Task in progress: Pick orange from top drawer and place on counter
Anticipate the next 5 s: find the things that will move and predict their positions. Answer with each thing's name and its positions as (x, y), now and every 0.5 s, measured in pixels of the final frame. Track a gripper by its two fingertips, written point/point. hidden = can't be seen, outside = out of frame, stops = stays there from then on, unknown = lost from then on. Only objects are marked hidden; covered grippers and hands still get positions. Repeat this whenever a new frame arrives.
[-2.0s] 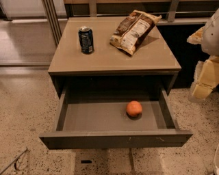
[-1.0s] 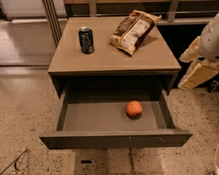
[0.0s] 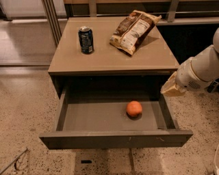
robot gripper: (162, 93)/(163, 88) (161, 94)/(162, 90) (159, 98)/(159, 94) (153, 105)/(154, 100) (149, 111)/(150, 101) (145, 116)/(147, 100) (141, 115)/(143, 100) (137, 120)/(141, 95) (136, 121)/(140, 94) (135, 121)/(139, 95) (134, 121)/(139, 95)

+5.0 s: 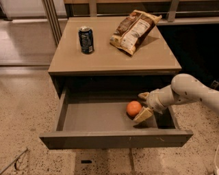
orange: (134, 109) (134, 108) (134, 107) (133, 106) (130, 100) (128, 86) (125, 73) (125, 68) (128, 57) (132, 55) (136, 53)
robot gripper: (134, 121)/(139, 95) (131, 120)/(136, 98) (132, 116)/(134, 100) (131, 116)/(133, 99) (129, 110)/(130, 92) (126, 97)/(128, 77) (124, 85)/(126, 64) (123, 80)/(126, 59) (124, 69)/(128, 49) (127, 67)/(132, 48) (130, 64)/(135, 47)

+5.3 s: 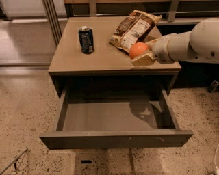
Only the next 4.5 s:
orange: (139, 52) (147, 50) (150, 50) (151, 50) (149, 50) (148, 51) (147, 52) (147, 53) (147, 53) (149, 52)
robot gripper: (132, 63)/(138, 46) (138, 60)/(145, 45) (141, 58)/(149, 45) (142, 58)/(149, 45) (141, 58)/(148, 46) (140, 59)/(146, 47) (139, 60)/(146, 48) (139, 60)/(146, 48) (139, 60)/(146, 48) (141, 59)/(148, 47)

